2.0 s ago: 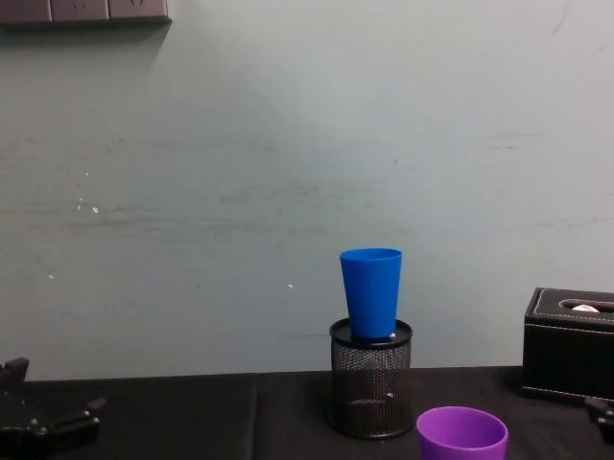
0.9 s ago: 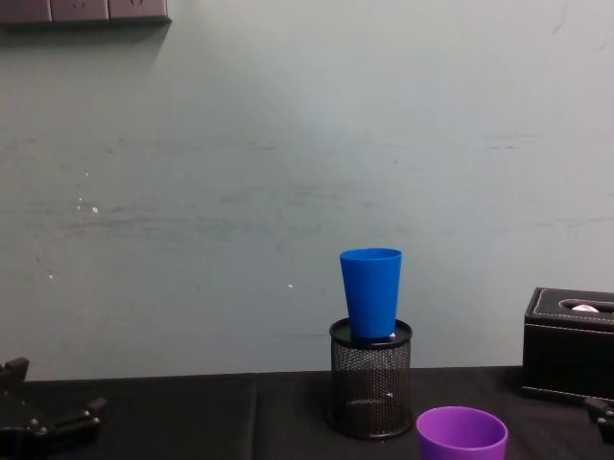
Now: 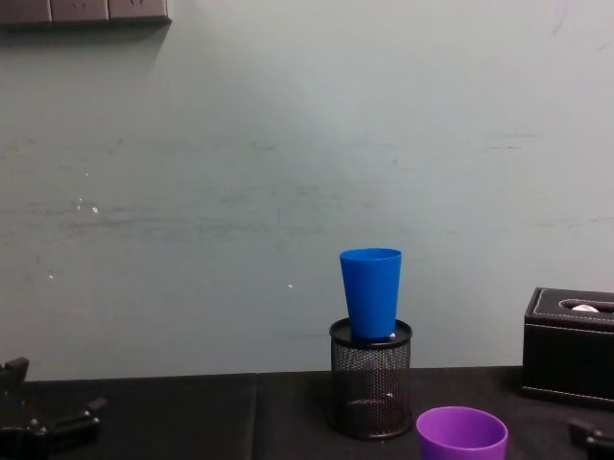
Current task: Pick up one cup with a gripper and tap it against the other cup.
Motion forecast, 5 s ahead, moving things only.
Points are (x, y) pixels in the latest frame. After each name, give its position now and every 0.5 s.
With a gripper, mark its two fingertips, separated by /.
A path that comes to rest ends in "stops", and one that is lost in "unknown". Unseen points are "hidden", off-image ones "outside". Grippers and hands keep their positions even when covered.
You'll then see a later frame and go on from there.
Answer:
robot's right gripper: (575, 432)/outside outside/(603, 424) outside/(551, 429) outside/(505, 432) outside/(493, 431) outside/(479, 418) outside/(477, 418) (426, 455)/(470, 422) stops

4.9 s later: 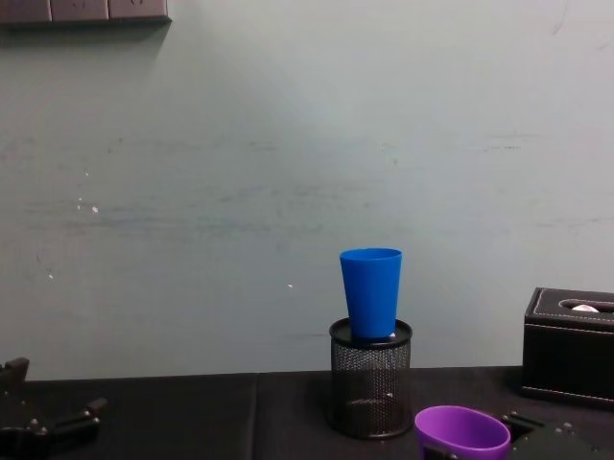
purple plastic cup: (460, 458) (458, 452) (457, 433) (464, 366) (469, 322) (471, 331) (469, 328) (457, 317) (445, 306) (435, 296) (427, 288)
robot's right gripper: (428, 454)/(469, 423) (428, 454)/(469, 423) (422, 425)/(464, 396) (432, 340)/(475, 316) (433, 291)/(482, 276) (436, 305)/(486, 286) (435, 302)/(485, 285) (430, 295)/(479, 279) (417, 279)/(464, 263) (404, 263)/(449, 249) (398, 260)/(441, 248)

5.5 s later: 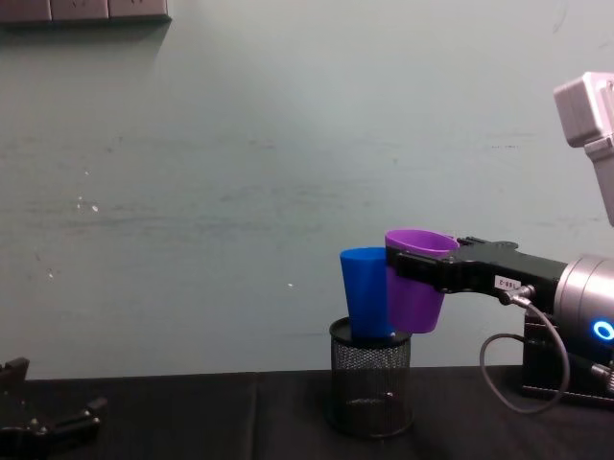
purple plastic cup: (418, 280) (413, 274) (407, 271) (408, 272) (425, 277) (449, 287) (449, 287) (449, 287) (456, 305) (462, 323) (469, 341)
robot's right gripper: (391, 255)/(432, 243) (387, 248)/(428, 239) (379, 243)/(420, 233) (380, 245)/(421, 234) (397, 254)/(439, 240) (421, 261)/(465, 246) (420, 261)/(463, 246) (420, 261)/(463, 246) (419, 260)/(462, 246) (426, 278)/(468, 267) (439, 311)/(482, 299)

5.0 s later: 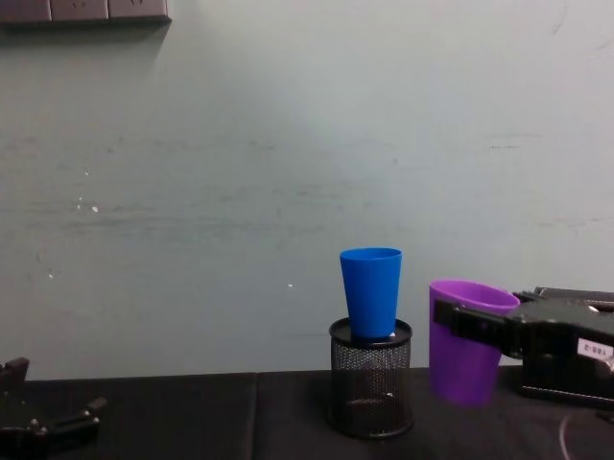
purple plastic cup: (469, 341) (481, 386) (479, 419) (471, 442) (467, 452) (465, 455) stops
robot's right gripper: (439, 311)/(482, 299) (450, 363)/(494, 345) (444, 394)/(488, 373) (438, 420)/(481, 398) (434, 433)/(476, 410) (432, 437)/(474, 414) (433, 436)/(474, 413) (428, 440)/(481, 410) (426, 441)/(484, 409) (426, 441)/(484, 409) (427, 425)/(485, 394)

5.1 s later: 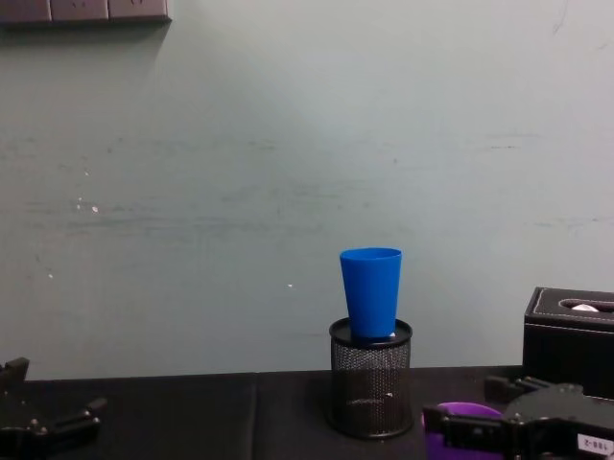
robot's right gripper: (426, 417)/(484, 387) (427, 387)/(485, 360) (426, 381)/(484, 355) (426, 381)/(484, 355) (432, 372)/(490, 349) (447, 364)/(509, 346) (468, 365)/(534, 349) (486, 381)/(555, 366) (497, 398)/(567, 381) stops

